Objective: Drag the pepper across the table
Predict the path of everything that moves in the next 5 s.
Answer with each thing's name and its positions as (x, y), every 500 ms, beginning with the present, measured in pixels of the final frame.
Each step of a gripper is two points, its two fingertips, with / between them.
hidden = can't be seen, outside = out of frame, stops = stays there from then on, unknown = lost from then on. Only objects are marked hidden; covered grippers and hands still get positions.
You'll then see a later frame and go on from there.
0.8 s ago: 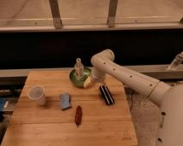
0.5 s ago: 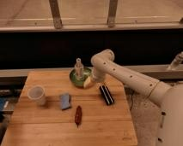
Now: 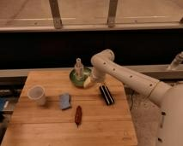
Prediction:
robot's right gripper: (85, 87)/(102, 85) (85, 87)/(102, 85) (85, 87)/(102, 85) (85, 87)/(102, 85) (72, 89)/(90, 85) (66, 95)/(84, 89) (66, 98)/(84, 92) (70, 107)/(88, 102) (69, 112)/(87, 107) (74, 114)/(84, 111) (78, 112)/(80, 112)

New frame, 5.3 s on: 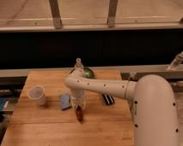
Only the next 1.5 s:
red pepper: (79, 113) (86, 110) (96, 110) (103, 110)
robot's right gripper: (78, 110)/(79, 109) (86, 106)/(87, 106) (96, 106)/(97, 106) (104, 106)/(105, 106)

